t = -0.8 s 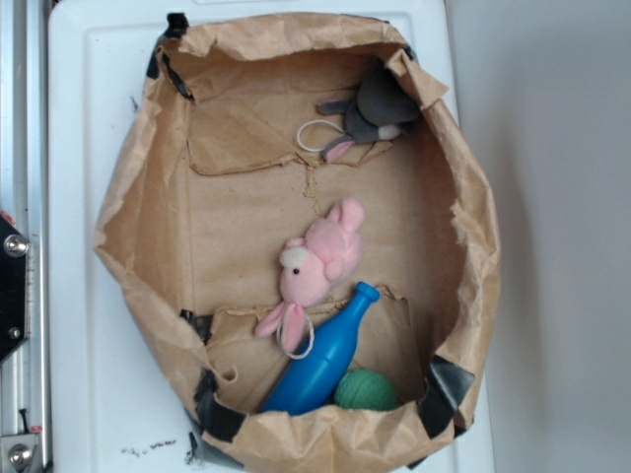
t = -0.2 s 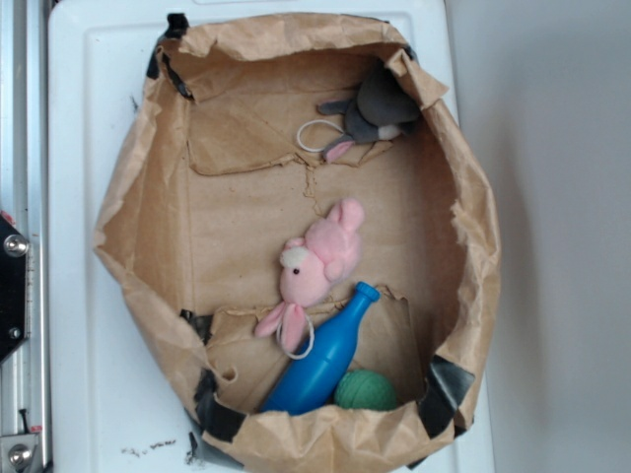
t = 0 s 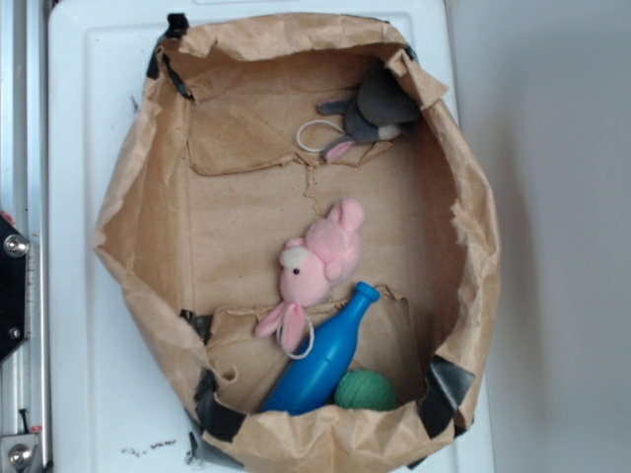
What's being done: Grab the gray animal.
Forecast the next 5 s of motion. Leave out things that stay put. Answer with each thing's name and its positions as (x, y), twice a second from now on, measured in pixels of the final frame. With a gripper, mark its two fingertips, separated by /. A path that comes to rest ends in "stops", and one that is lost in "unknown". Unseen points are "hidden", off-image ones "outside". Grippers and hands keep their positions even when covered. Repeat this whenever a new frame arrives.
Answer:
black robot gripper: outside outside (266, 256)/(258, 146) (272, 228)/(269, 116) (278, 215)/(256, 113) (306, 200)/(268, 107) (337, 179)/(291, 91) (342, 168)/(292, 79) (311, 192)/(259, 110) (319, 188)/(267, 109) (353, 168)/(302, 93)

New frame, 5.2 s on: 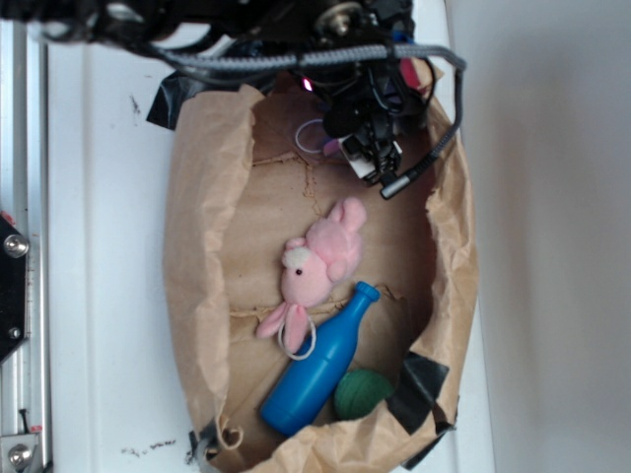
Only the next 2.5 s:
gray plush bunny: (376, 110) (376, 110) (376, 110) (376, 110) (345, 131) (289, 181)
black robot gripper: (367, 162)/(315, 89) (382, 157)/(334, 88) (396, 152)/(353, 87) (398, 139)/(369, 91) (362, 160)/(343, 112) (310, 212)/(301, 156)

